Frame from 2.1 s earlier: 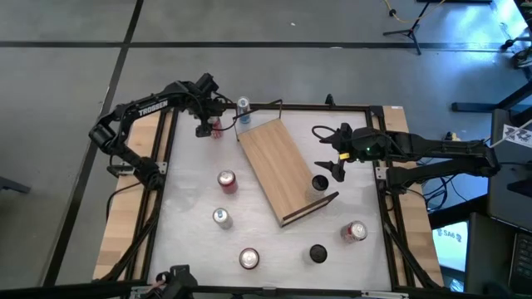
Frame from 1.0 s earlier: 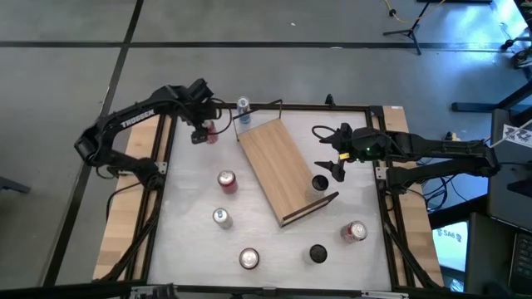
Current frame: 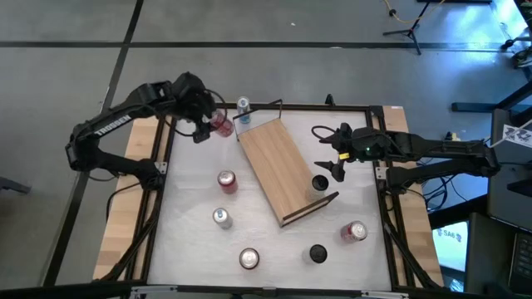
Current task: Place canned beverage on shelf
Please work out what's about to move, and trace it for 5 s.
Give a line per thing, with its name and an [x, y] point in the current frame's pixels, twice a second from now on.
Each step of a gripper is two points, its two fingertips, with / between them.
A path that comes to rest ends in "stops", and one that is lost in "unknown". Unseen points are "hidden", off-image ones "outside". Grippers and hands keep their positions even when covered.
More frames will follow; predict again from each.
red soda can: [221, 124] [238, 120] [256, 121] [267, 122] [271, 123] [274, 125] stops
robot's left gripper: [214, 111]/[217, 126] [226, 104]/[230, 120] [254, 107]/[255, 123] [264, 107]/[265, 122] [271, 110]/[271, 124] [270, 111]/[271, 125] [271, 113]/[272, 127] stops

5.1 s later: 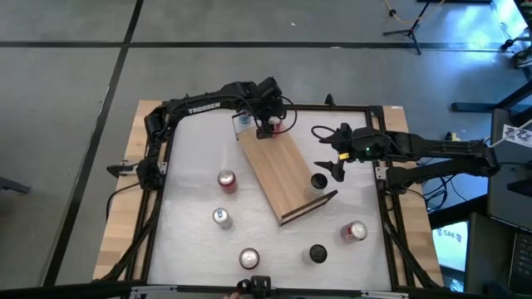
robot's left gripper: [274, 113]/[275, 128] [274, 113]/[275, 128] [275, 112]/[276, 129] [278, 108]/[279, 126] [277, 104]/[279, 122] [282, 110]/[281, 129] [281, 109]/[282, 129] [275, 120]/[276, 140] [274, 134]/[274, 153] [277, 135]/[277, 155] [280, 139]/[280, 159]
robot's right gripper: [315, 162]/[320, 142] [315, 162]/[320, 142] [315, 162]/[320, 142] [315, 162]/[320, 142] [315, 162]/[320, 142] [315, 161]/[319, 140] [316, 160]/[320, 141] [328, 171]/[329, 150] [335, 194]/[337, 175] [342, 230]/[346, 210] [357, 237]/[366, 217]

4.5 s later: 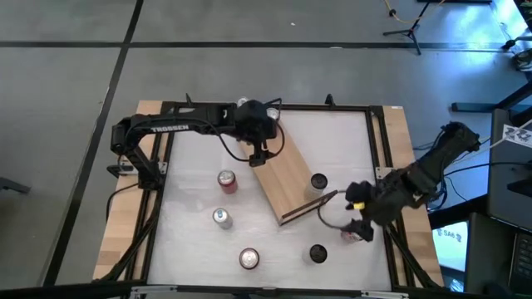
red soda can: [354, 232] [354, 232] [354, 232] [354, 232] [354, 232] [355, 231] [355, 223] [356, 210] [355, 191] [345, 164] [330, 143]
robot's left gripper: [277, 135]/[277, 155] [280, 139]/[280, 159] [280, 139]/[280, 159] [280, 139]/[280, 159] [280, 139]/[280, 159] [280, 137]/[280, 157] [268, 123]/[269, 145] [244, 122]/[247, 142] stops
robot's right gripper: [342, 230]/[346, 210] [357, 237]/[366, 217] [356, 242]/[365, 221] [354, 239]/[362, 218] [352, 238]/[361, 219] [353, 236]/[360, 220] [353, 236]/[360, 220] [355, 223]/[363, 208] [355, 194]/[363, 180] [346, 168]/[353, 155] [336, 147]/[341, 134]

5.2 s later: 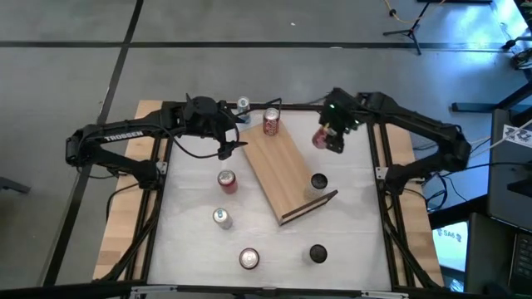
red soda can: [323, 136] [292, 131] [285, 143] [282, 151] stops
robot's left gripper: [245, 122]/[248, 142] [245, 122]/[248, 142] [246, 123]/[248, 143] [246, 123]/[248, 143] [246, 123]/[248, 143] [246, 125]/[248, 145] [247, 131]/[249, 151] [266, 134]/[267, 154] [282, 131]/[285, 151] [285, 135]/[288, 153] [285, 142]/[287, 159]
robot's right gripper: [325, 140]/[329, 125] [295, 135]/[296, 121] [286, 148]/[286, 134] [285, 154]/[284, 139] [285, 155]/[284, 141] [285, 156]/[284, 140] [285, 157]/[283, 137] [294, 149]/[292, 129] [309, 142]/[310, 119] [316, 145]/[319, 123] [312, 148]/[316, 126]

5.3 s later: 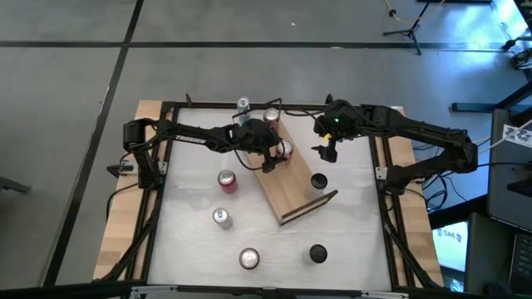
red soda can: [283, 153] [283, 153] [274, 139] [265, 136] [258, 135] [258, 135] [256, 137] [253, 138] stops
robot's left gripper: [285, 142]/[288, 159] [286, 143]/[287, 157] [276, 128]/[277, 142] [263, 124]/[264, 139] [259, 125]/[261, 138] [262, 128]/[264, 141] [254, 125]/[260, 138] [251, 128]/[258, 140] stops

